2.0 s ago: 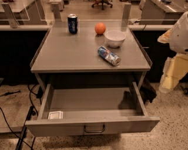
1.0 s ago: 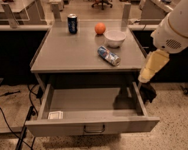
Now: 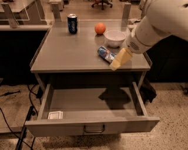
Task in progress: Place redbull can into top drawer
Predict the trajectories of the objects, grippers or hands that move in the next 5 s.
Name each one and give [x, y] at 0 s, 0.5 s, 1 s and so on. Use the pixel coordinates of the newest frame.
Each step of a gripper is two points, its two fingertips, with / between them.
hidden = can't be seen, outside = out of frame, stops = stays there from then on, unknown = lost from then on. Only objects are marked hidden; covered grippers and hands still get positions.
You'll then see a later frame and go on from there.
robot gripper: [112, 68]/[130, 38] [111, 65]/[129, 38] [111, 65]/[129, 41] [106, 63]/[123, 42] [102, 60]/[120, 42] [99, 60]/[117, 42] [97, 60]/[115, 44] [97, 62]/[113, 45] [97, 62]/[112, 47] [100, 60]/[111, 48] [102, 58]/[111, 49]

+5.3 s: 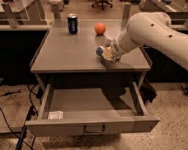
blue and silver Red Bull can: [108, 55] [108, 55] [108, 57] [109, 62] [110, 66] [109, 72] [107, 82] [105, 89] [106, 94] [103, 96] [99, 97]
robot gripper: [104, 56]/[110, 50] [104, 56]/[110, 49] [105, 58]/[110, 51] [107, 64]/[111, 55] [107, 69]/[111, 60] [107, 75]/[110, 65] [105, 85]/[108, 75] [103, 93]/[104, 82] [104, 98]/[105, 87] [102, 100]/[103, 89] [98, 101]/[99, 90]

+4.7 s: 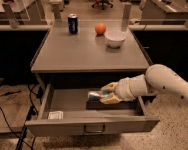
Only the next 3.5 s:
blue and silver Red Bull can: [102, 96] [98, 97] [95, 99] [95, 101] [95, 101] [95, 101] [95, 99] [95, 98]
robot gripper: [101, 101]/[102, 89] [97, 101]/[97, 90] [94, 102]/[95, 93] [94, 104]/[94, 94] [94, 104]/[94, 95] [94, 104]/[94, 94] [95, 110]/[96, 89] [97, 115]/[98, 84]

